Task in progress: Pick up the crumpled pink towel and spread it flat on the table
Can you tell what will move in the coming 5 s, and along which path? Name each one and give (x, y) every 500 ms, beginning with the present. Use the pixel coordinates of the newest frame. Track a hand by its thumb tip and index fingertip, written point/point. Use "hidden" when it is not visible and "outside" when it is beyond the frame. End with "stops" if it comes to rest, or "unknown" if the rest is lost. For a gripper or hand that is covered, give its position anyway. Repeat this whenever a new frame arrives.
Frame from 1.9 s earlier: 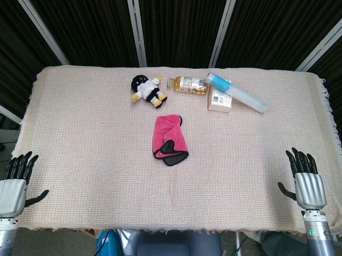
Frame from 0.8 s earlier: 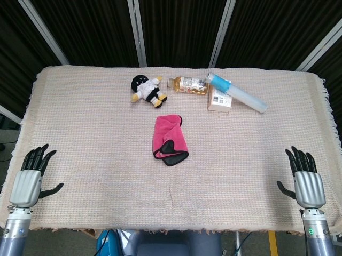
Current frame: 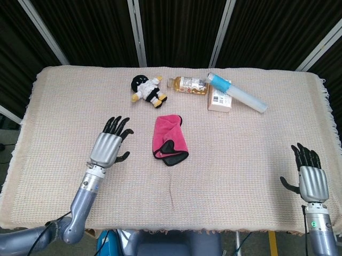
pink towel with black trim: (170, 140) (170, 140) (170, 140) (170, 140) (169, 140) (168, 140) (166, 138) (170, 131) (201, 124) (202, 126) (202, 127)
left robot hand: (129, 153)/(133, 133) (156, 158)/(161, 134) (161, 153)/(167, 131) (163, 148)/(166, 135) (159, 148)/(160, 144) (153, 147)/(154, 143) (153, 138)/(154, 134) (173, 114)/(174, 110) (211, 105)/(212, 100) (216, 108)/(218, 103) (218, 109)/(220, 104)
right robot hand: (281, 177)/(292, 146) (283, 175)/(295, 143) (283, 175)/(295, 144) (282, 176)/(294, 144) (280, 176)/(292, 144) (280, 177)/(292, 145) (277, 176)/(289, 144) (268, 169)/(280, 137) (248, 160)/(260, 126) (232, 157)/(238, 137) (221, 156)/(224, 142)

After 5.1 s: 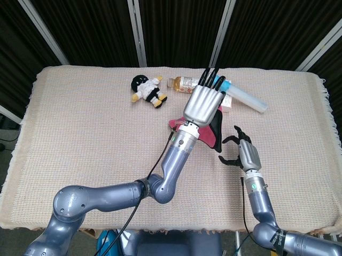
pink towel with black trim: (203, 127) (203, 129) (200, 128) (201, 129) (199, 129) (184, 125) (177, 119) (179, 110) (181, 109) (182, 124) (184, 133)
left robot hand: (218, 109)/(220, 105) (220, 112)/(222, 107) (214, 111)/(216, 107) (208, 110)/(211, 107) (196, 112)/(199, 108) (169, 106)/(172, 102) (161, 102)/(163, 98) (159, 97)/(160, 93) (156, 100)/(157, 96) (152, 120)/(153, 116) (149, 143)/(148, 138)
right robot hand: (219, 156)/(222, 142) (212, 154)/(219, 140) (215, 152)/(217, 148) (220, 153)/(222, 148) (226, 145)/(228, 139) (217, 134)/(220, 129) (213, 116)/(216, 111) (214, 103)/(217, 98) (218, 107)/(221, 103) (219, 127)/(221, 123) (221, 147)/(224, 143)

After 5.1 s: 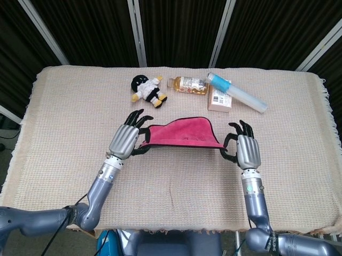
pink towel with black trim: (184, 134) (181, 142) (180, 150) (179, 154) (182, 160) (188, 166) (189, 167) (189, 167) (189, 167) (189, 168) (187, 170)
left robot hand: (148, 147)/(148, 142) (144, 159)/(143, 155) (141, 171)/(140, 167) (141, 179)/(139, 175) (139, 186)/(141, 174) (134, 193)/(142, 170) (133, 197)/(140, 174) (135, 194)/(144, 177) (149, 198)/(160, 189) (157, 205)/(164, 199) (153, 207)/(160, 198)
right robot hand: (222, 150)/(224, 147) (224, 165)/(227, 161) (221, 177)/(224, 174) (219, 184)/(221, 181) (223, 188)/(225, 185) (230, 194)/(232, 189) (236, 196)/(239, 165) (247, 189)/(252, 158) stops

